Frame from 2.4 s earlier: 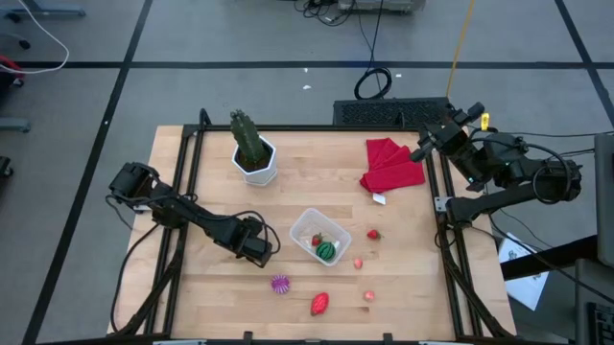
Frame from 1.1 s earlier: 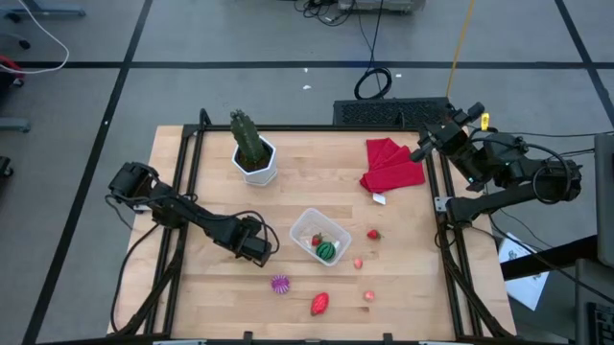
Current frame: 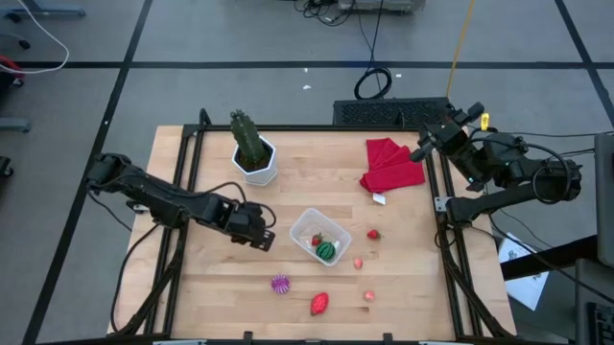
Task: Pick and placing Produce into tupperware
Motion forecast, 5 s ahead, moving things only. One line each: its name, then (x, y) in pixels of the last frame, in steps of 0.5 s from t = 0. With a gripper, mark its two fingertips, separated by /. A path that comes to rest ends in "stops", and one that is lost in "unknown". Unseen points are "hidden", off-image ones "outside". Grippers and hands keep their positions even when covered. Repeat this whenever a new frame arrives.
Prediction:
robot's left gripper: (258, 240)/(264, 243) (273, 227)/(279, 229) (306, 223)/(312, 227) (314, 233)/(320, 236) (309, 228)/(315, 232) (311, 227)/(317, 231) (315, 228)/(322, 232) (314, 234)/(320, 237) (313, 236)/(319, 240) (312, 235)/(320, 240) (312, 229)/(323, 236)

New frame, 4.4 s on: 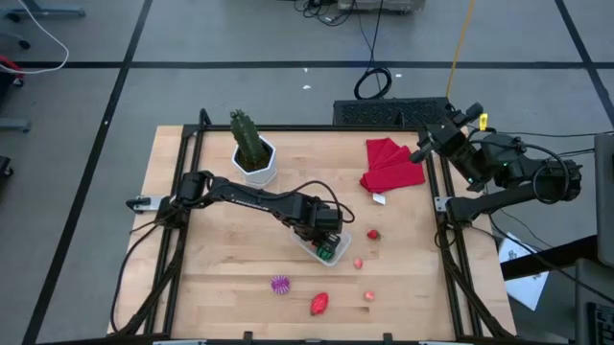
robot's left gripper: (313, 236)/(319, 240) (312, 231)/(323, 238) (284, 237)/(296, 245) (275, 291)/(289, 295) (274, 284)/(289, 294) (273, 272)/(290, 295) (275, 272)/(289, 297) (272, 272)/(285, 295) (275, 271)/(288, 294) stops

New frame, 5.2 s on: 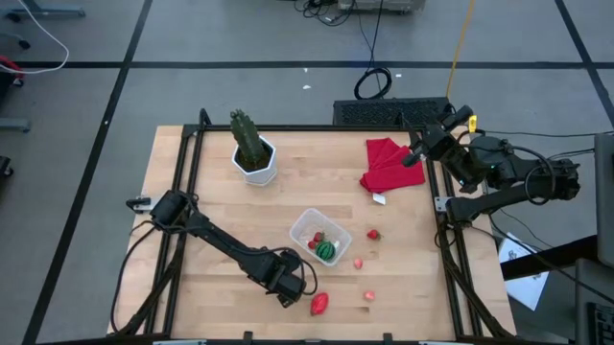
purple ridged toy fruit: hidden hidden hidden hidden hidden hidden hidden (280, 258) (296, 236) (313, 229) (316, 231)
robot's left gripper: (273, 268)/(287, 289) (272, 269)/(286, 290) (274, 271)/(285, 289) (275, 273)/(285, 286) (274, 274)/(284, 288) (274, 275)/(284, 289) (279, 270)/(290, 284) (282, 255)/(294, 267) (308, 228)/(320, 241) (314, 221)/(325, 235) (315, 228)/(326, 241)

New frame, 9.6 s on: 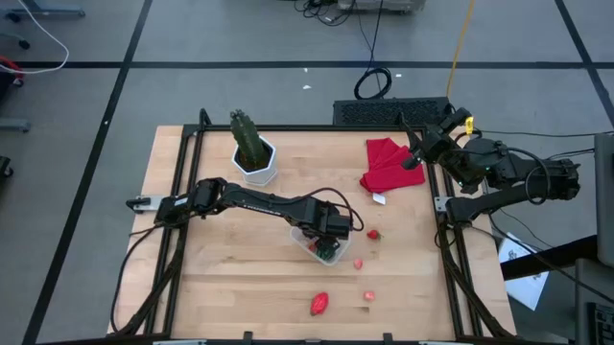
robot's left gripper: (308, 221)/(323, 240) (311, 222)/(327, 241) (305, 221)/(323, 241) (285, 246)/(303, 269) (278, 272)/(301, 293) (302, 291)/(323, 310) (312, 284)/(332, 304) (304, 296)/(323, 316) (309, 293)/(327, 314) (312, 294)/(329, 315) (306, 294)/(323, 314)
robot's right gripper: (404, 122)/(417, 109) (404, 122)/(417, 109) (404, 122)/(417, 109) (405, 127)/(417, 114) (400, 137)/(411, 124) stops

